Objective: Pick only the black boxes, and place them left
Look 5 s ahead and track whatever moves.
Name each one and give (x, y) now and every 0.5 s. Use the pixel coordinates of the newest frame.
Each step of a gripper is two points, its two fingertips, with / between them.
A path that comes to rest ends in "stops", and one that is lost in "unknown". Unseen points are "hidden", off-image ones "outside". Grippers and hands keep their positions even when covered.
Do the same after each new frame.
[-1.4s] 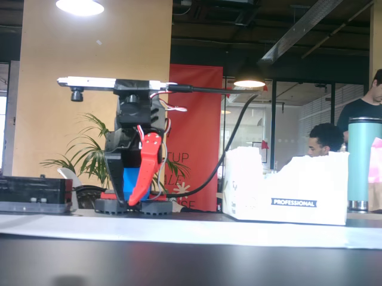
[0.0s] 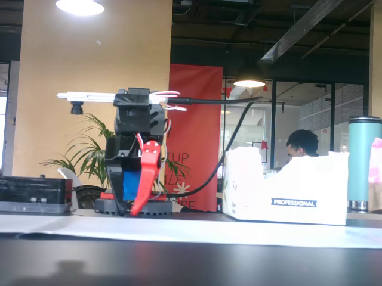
black and white box: hidden hidden hidden hidden hidden (25, 191) (86, 100) (198, 66) (267, 64) (274, 85) (286, 130)
black and white box: hidden hidden hidden hidden hidden hidden hidden hidden hidden (2, 191) (27, 191)
orange cube: hidden hidden hidden (36, 210) (72, 211) (109, 212) (147, 213) (185, 214) (219, 216) (245, 217) (269, 218)
yellow cube: hidden hidden hidden hidden hidden hidden (5, 207) (40, 208) (75, 209) (102, 210) (126, 211)
red cube: hidden hidden hidden hidden hidden hidden hidden (0, 212) (28, 213) (60, 214) (89, 215)
gripper: (127, 216)/(129, 216) (115, 159)/(183, 160) (74, 82)/(156, 80) outside/(81, 102) outside/(46, 148) (4, 231)/(78, 239) (82, 160)/(116, 160) (197, 111)/(229, 105) (267, 102)/(293, 92) (268, 117)/(290, 110) (271, 147)/(293, 145)

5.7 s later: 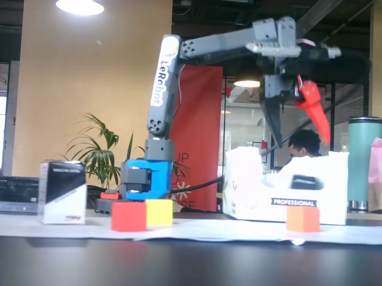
black and white box: (62, 192) (83, 194) (105, 195) (131, 196) (157, 197) (182, 197) (208, 192) (256, 156) (304, 105) (290, 163) (283, 194)
black and white box: hidden hidden hidden hidden hidden (27, 192) (53, 193) (86, 195) (115, 196) (136, 196) (155, 197)
orange cube: (303, 219) (323, 220) (344, 221) hidden hidden hidden hidden hidden hidden hidden hidden
yellow cube: (159, 212) (178, 213) (198, 214) (222, 215) (245, 216) (268, 216) (290, 217) (315, 218) (340, 219) (356, 220) (371, 220)
red cube: (129, 216) (152, 217) (176, 218) (205, 219) (234, 220) (262, 221) (287, 222) (318, 224) (347, 225) (366, 226) (378, 226)
gripper: (284, 154)/(329, 153) (272, 117)/(338, 108) (227, 73)/(299, 64) (166, 27)/(241, 45) (147, 82)/(225, 97) (158, 142)/(238, 149) (182, 199)/(259, 201) (232, 164)/(260, 164) (295, 121)/(319, 117) (272, 156)/(292, 156) (273, 163)/(326, 163)

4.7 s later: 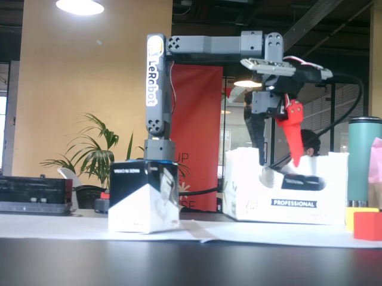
black and white box: (144, 197) (163, 198) (185, 198) (206, 199) (228, 200) (258, 201) (273, 201) (296, 146) (313, 116) (321, 127) (322, 141)
yellow cube: (362, 220) (376, 220) hidden hidden hidden hidden hidden hidden hidden hidden hidden
red cube: (372, 226) (381, 226) hidden hidden hidden hidden hidden hidden hidden hidden hidden
gripper: (267, 172)/(298, 173) (290, 132)/(345, 123) (269, 96)/(343, 74) (179, 99)/(259, 84) (162, 127)/(249, 124) (215, 172)/(327, 170) (254, 241)/(334, 244) (280, 194)/(315, 195) (297, 144)/(325, 140) (319, 168)/(345, 163) (302, 172)/(343, 167)

